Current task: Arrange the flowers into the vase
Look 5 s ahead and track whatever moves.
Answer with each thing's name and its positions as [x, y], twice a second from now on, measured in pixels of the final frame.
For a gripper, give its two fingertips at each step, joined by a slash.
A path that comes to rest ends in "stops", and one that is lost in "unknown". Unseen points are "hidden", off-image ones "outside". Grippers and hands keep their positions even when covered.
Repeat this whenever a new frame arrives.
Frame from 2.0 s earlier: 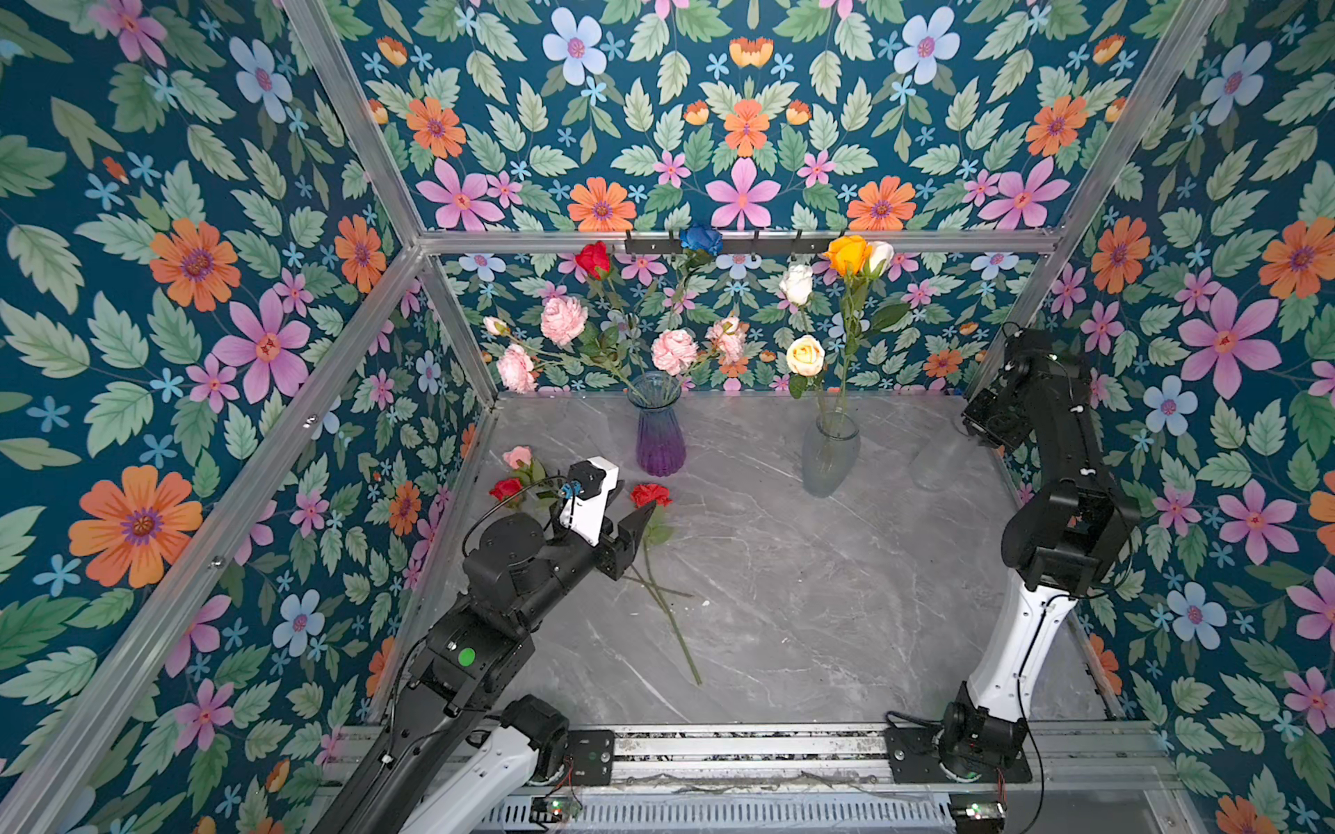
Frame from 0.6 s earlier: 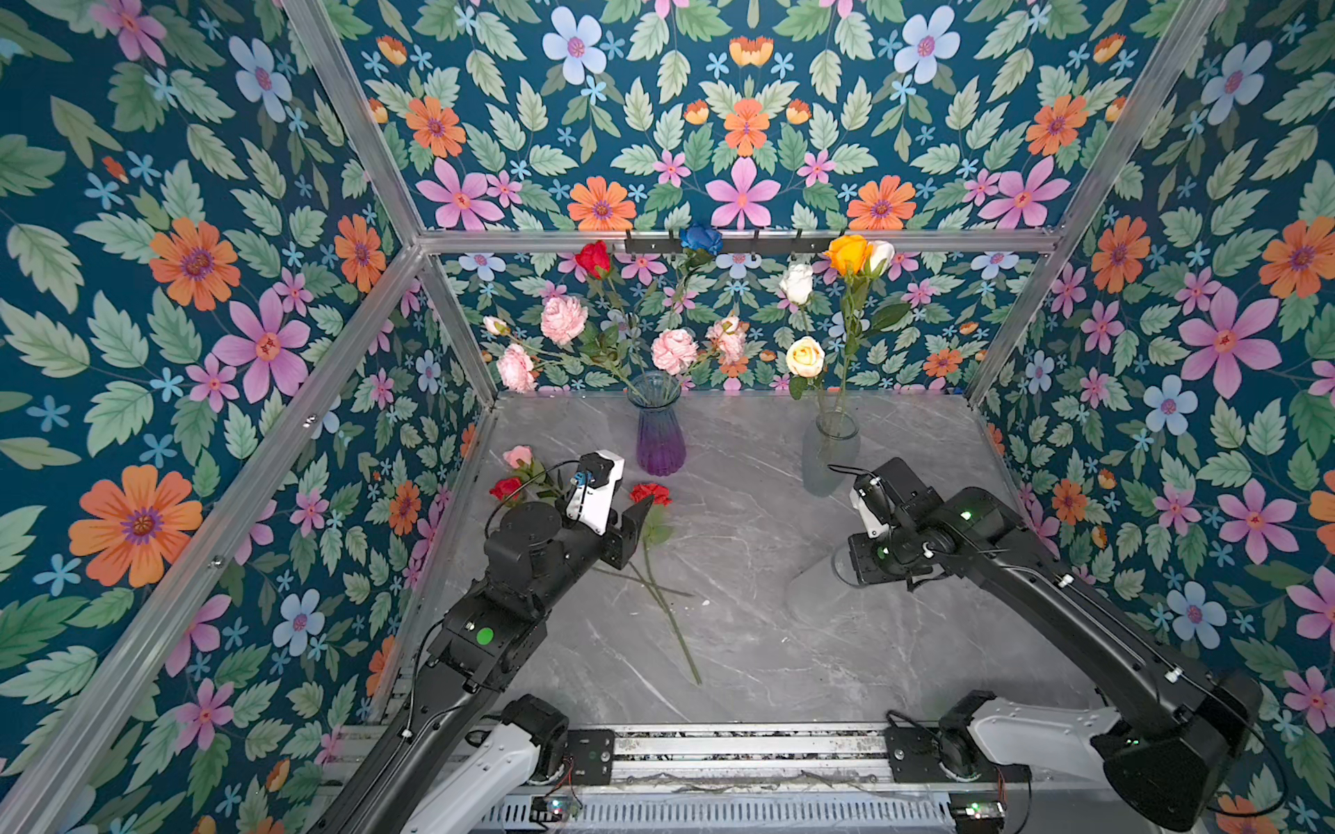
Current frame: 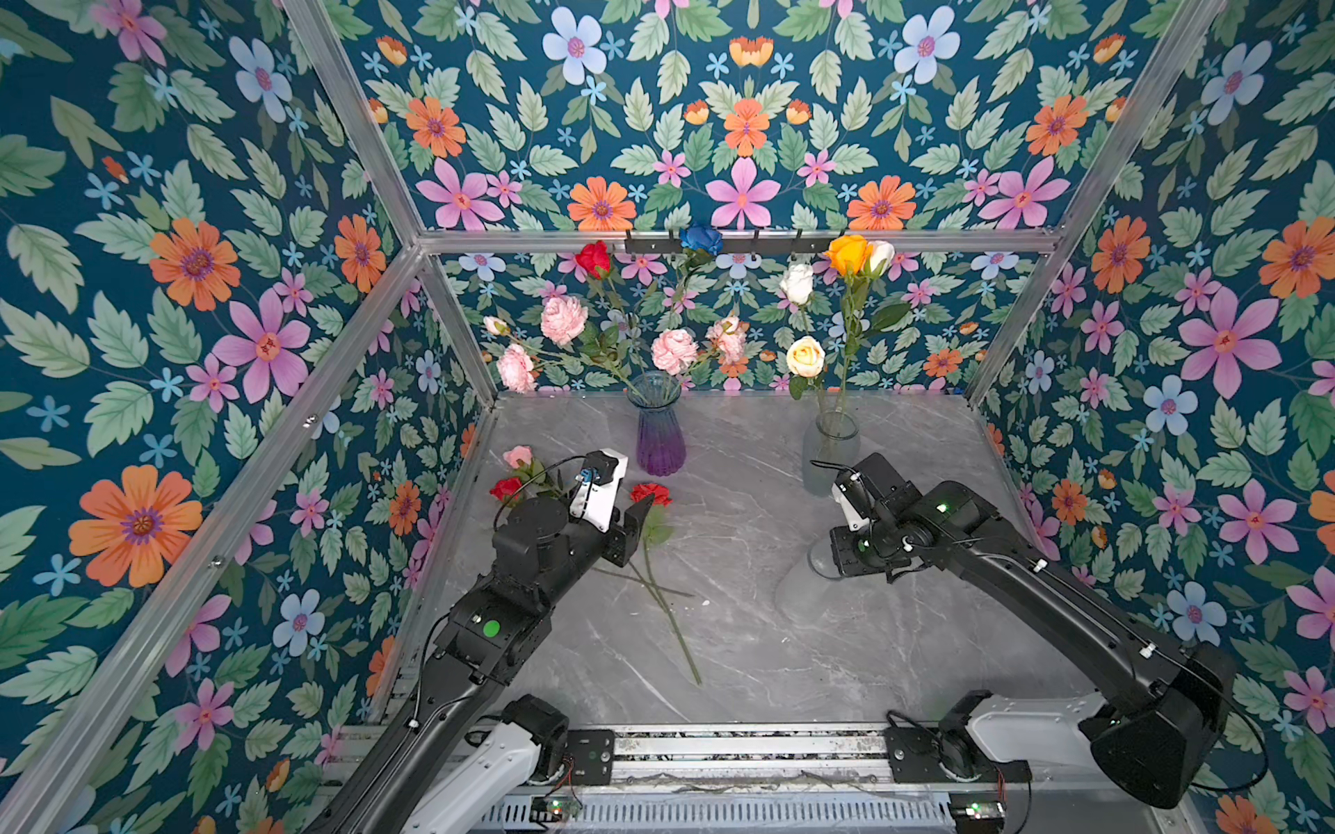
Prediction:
red rose: [572, 540] [572, 540] [572, 540] [572, 540] [571, 540] [569, 544] [566, 547] [552, 528] [541, 493] [531, 459] [515, 413]
robot's left gripper: [625, 482]/[654, 497] [630, 487]/[658, 496] [636, 523]/[652, 521] [614, 536]/[630, 531] [567, 536]/[584, 521] [542, 550]/[553, 537] [545, 562]/[552, 554] [544, 549]/[545, 548] [521, 495]/[522, 494] [550, 465]/[551, 465] [550, 419]/[550, 419]
robot's right gripper: [840, 559]/[852, 558] [845, 538]/[868, 535] [884, 603]/[904, 611] [860, 628]/[877, 639] [861, 619]/[879, 629] [860, 617]/[878, 627] [860, 617]/[878, 627] [860, 619]/[878, 629] [862, 616]/[880, 627] [862, 617]/[880, 627] [857, 606]/[876, 617]

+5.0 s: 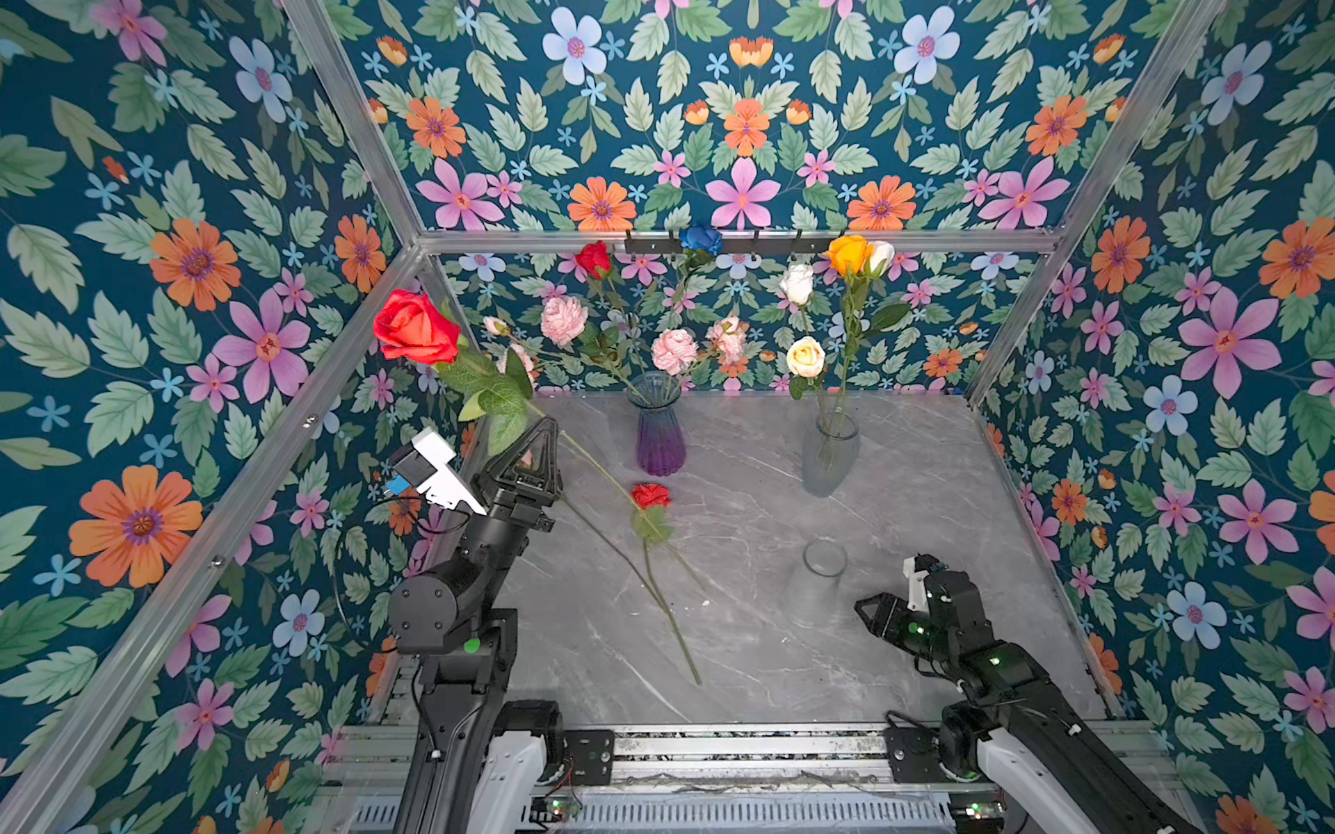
red rose: [515, 413] [720, 443] [856, 462] [874, 469] [876, 508] [923, 601] stops
pink rose: [576, 515] [576, 515] [576, 515] [576, 515] [576, 515] [576, 515] [576, 515] [576, 515] [576, 515] [569, 515] [552, 529]
robot's left gripper: [550, 418]/[550, 419] [775, 444]/[776, 446] [851, 444]/[852, 446] [865, 457]/[866, 459] [848, 459]/[860, 483] [761, 470]/[804, 510] [631, 514]/[657, 511] [585, 518]/[602, 509] [558, 506]/[574, 495] [563, 508]/[565, 507] [529, 493]/[529, 493]

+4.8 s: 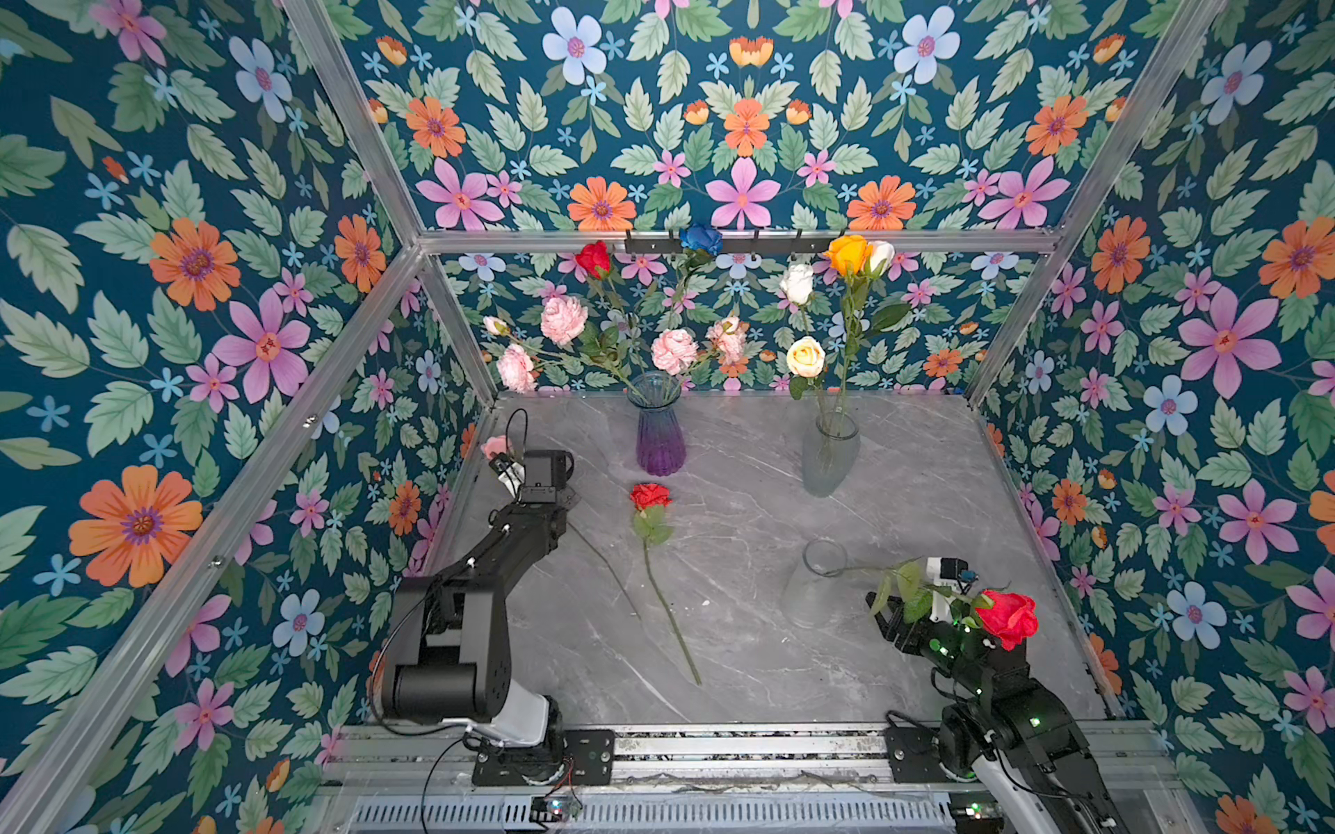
pink rose: [555, 515] [547, 557] [547, 557] [547, 557] [542, 553] [519, 508] [539, 382] [758, 336] [868, 384] [883, 406] [874, 432]
robot's left gripper: [544, 500]/[545, 499] [477, 457]/[478, 456] [513, 519]/[539, 486] [548, 566]/[566, 541] [539, 566]/[540, 565] [518, 514]/[519, 513] [569, 398]/[570, 397] [789, 383]/[790, 384] [858, 432]/[859, 434] [868, 444]/[869, 446] [858, 468]/[862, 474]

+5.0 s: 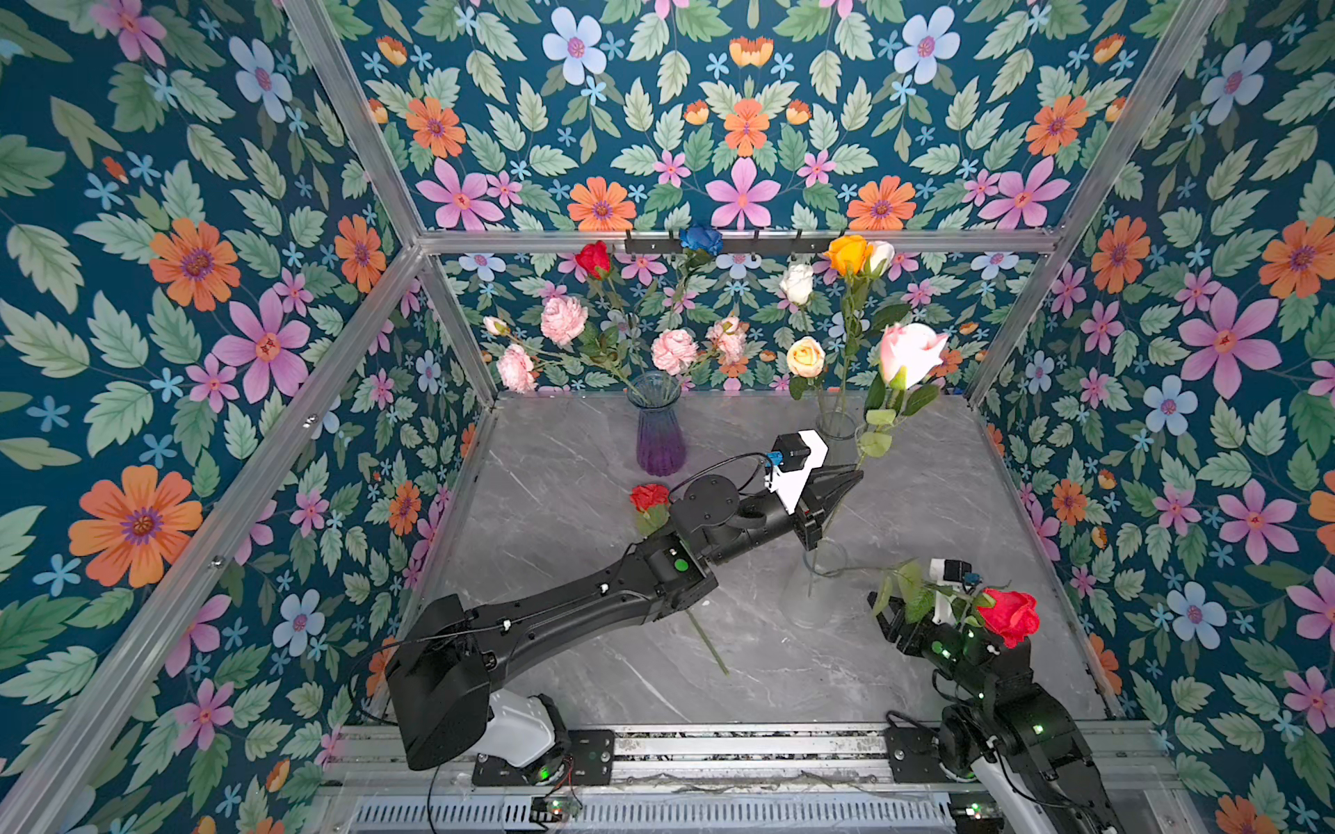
pink rose: [874, 432] [870, 492] [868, 513] [880, 517] [893, 521] stops
orange-red rose: [670, 563] [670, 563] [670, 563] [670, 563] [670, 563] [670, 563] [668, 563] [663, 563] [664, 536] [680, 499] [733, 451]
robot's left gripper: [858, 468]/[862, 474] [840, 475]/[862, 503] [824, 481]/[859, 526] [826, 497]/[858, 541] [794, 495]/[827, 529] [671, 512]/[693, 512] [634, 545]/[657, 542] [628, 553]/[649, 550] [640, 544]/[642, 543] [669, 484]/[670, 484] [738, 442]/[740, 443]

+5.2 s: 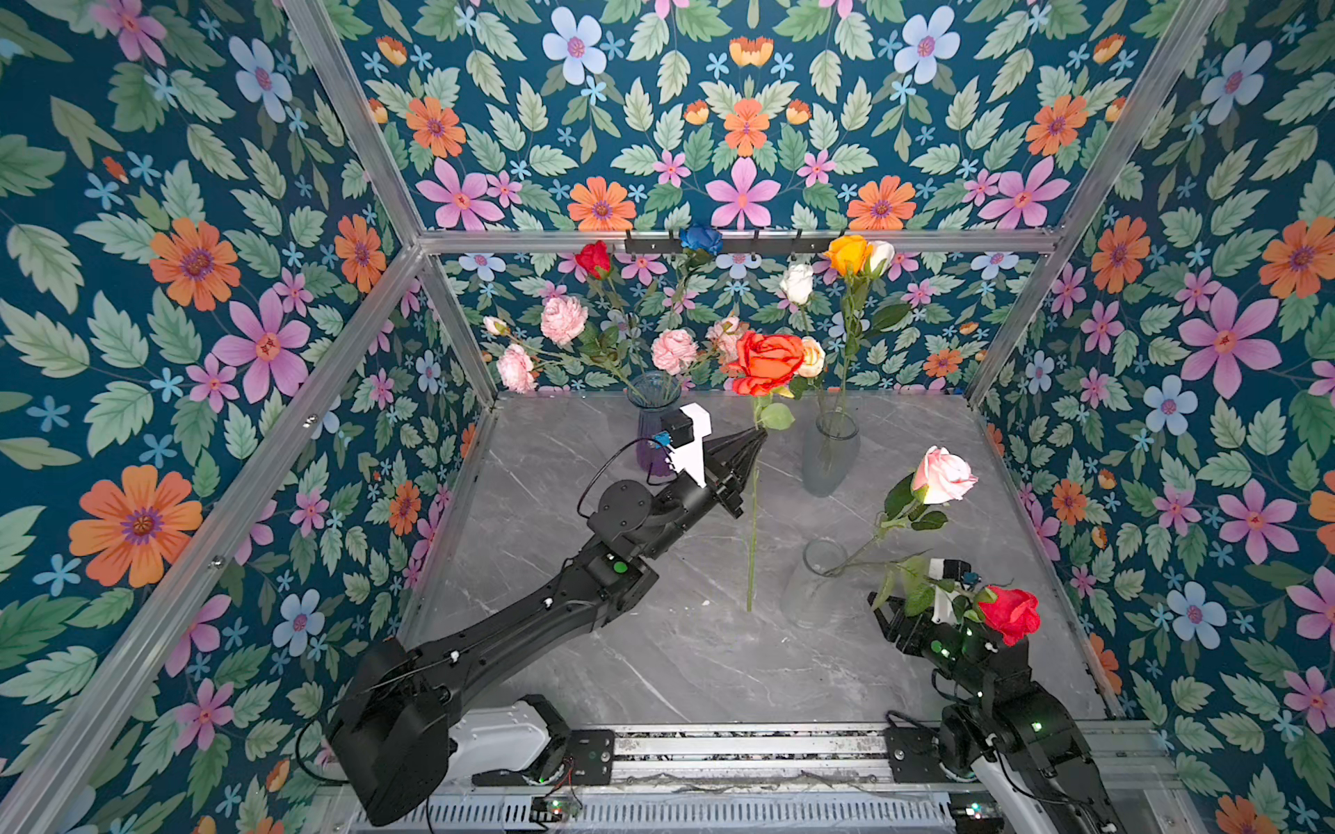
orange-red rose: [759, 434] [807, 419] [809, 437] [822, 461] [839, 488] [843, 507] [842, 528] [843, 540] [842, 539] [836, 528] [843, 520]
robot's left gripper: [762, 429]/[765, 431] [809, 418]/[812, 421] [819, 423]/[821, 428] [834, 440]/[835, 443] [841, 477]/[842, 479] [826, 477]/[847, 499] [816, 487]/[840, 516] [819, 499]/[838, 529] [832, 515]/[842, 537] [829, 514]/[830, 516] [821, 495]/[846, 529]

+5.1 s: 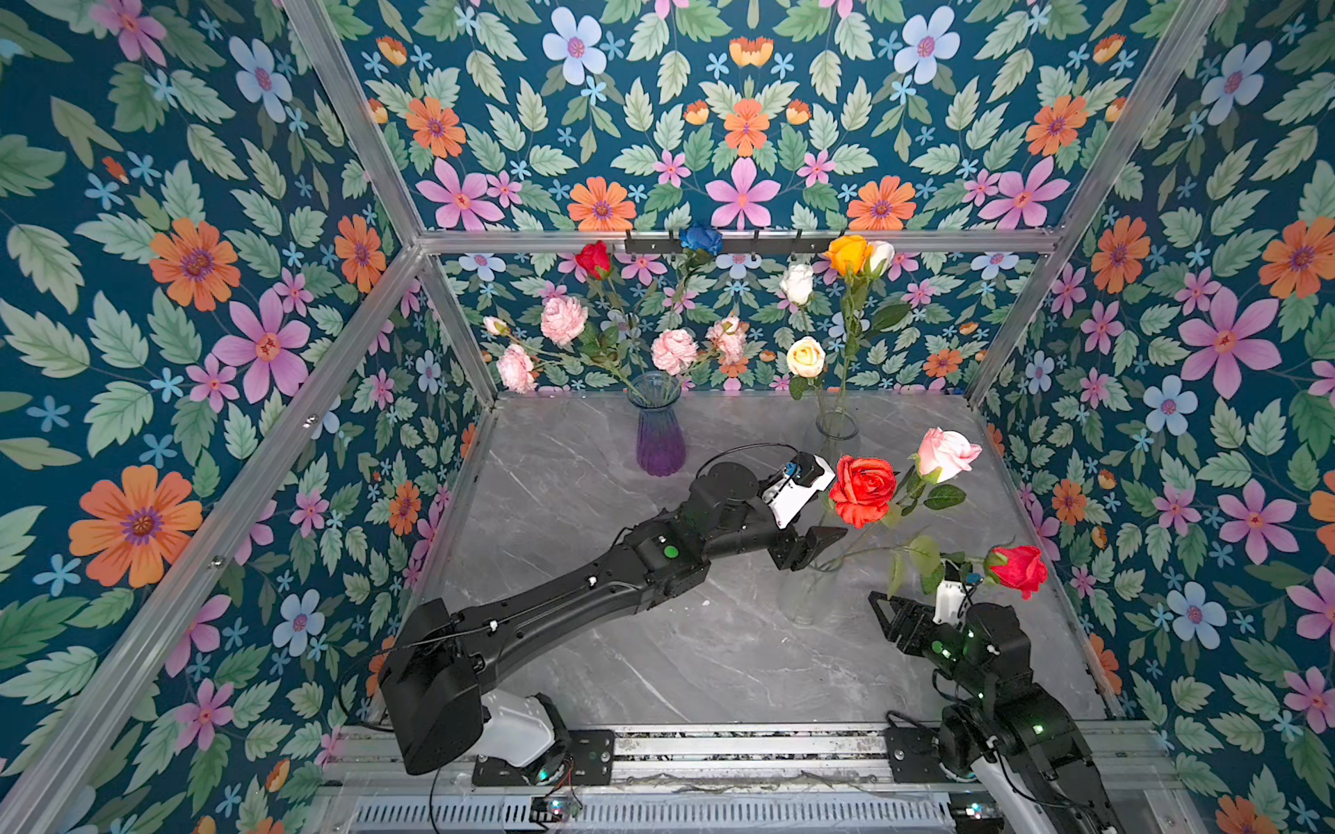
orange-red rose: [845, 519] [843, 519] [844, 517] [844, 512] [846, 513] [848, 514] [849, 515] [851, 515] [866, 519] [857, 507] [851, 490]
robot's left gripper: [823, 497]/[847, 533] [826, 498]/[840, 531] [862, 517]/[866, 530] [839, 479]/[854, 504] [804, 485]/[815, 512] [794, 508]/[793, 536] [823, 517]/[821, 536] [821, 526]/[821, 528] [835, 538]/[835, 540] [828, 530]/[829, 532] [829, 520]/[830, 522]

